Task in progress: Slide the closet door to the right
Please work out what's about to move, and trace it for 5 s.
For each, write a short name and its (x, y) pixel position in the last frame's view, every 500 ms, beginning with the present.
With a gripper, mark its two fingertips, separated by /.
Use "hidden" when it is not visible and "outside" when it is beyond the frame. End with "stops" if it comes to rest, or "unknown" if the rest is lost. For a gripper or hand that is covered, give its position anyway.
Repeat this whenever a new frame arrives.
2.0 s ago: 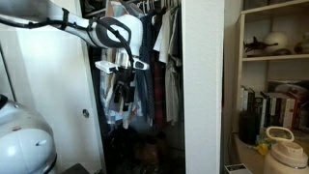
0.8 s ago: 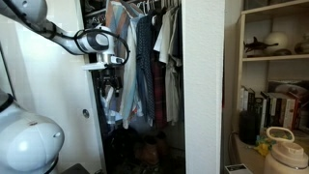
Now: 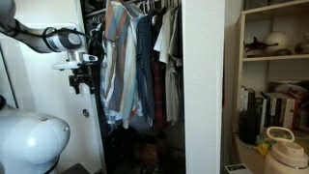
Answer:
gripper: (92, 94)/(79, 94) (82, 105)/(68, 105) (82, 112)/(68, 112) (82, 112)/(68, 112) (77, 110)/(65, 110) (75, 111)/(65, 111) (83, 111)/(73, 112) (89, 114)/(80, 114) (96, 116)/(87, 116) (98, 118)/(89, 118) (99, 118)/(90, 118)

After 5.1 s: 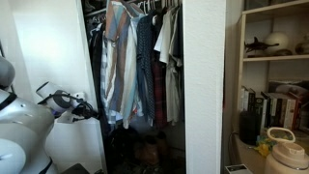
white sliding closet door: (55, 84) (57, 84) (59, 85) (61, 85) (63, 85) (65, 85) (69, 85) (73, 86) (75, 86) stops
gripper: (99, 118)/(90, 118) (100, 119)/(92, 119) (102, 119)/(94, 119) (103, 118)/(96, 119) (104, 115)/(98, 116) (106, 115)/(101, 116) (110, 110)/(107, 112) (115, 100)/(114, 103) (124, 86)/(122, 89) (133, 83)/(126, 84) (127, 93)/(115, 91)

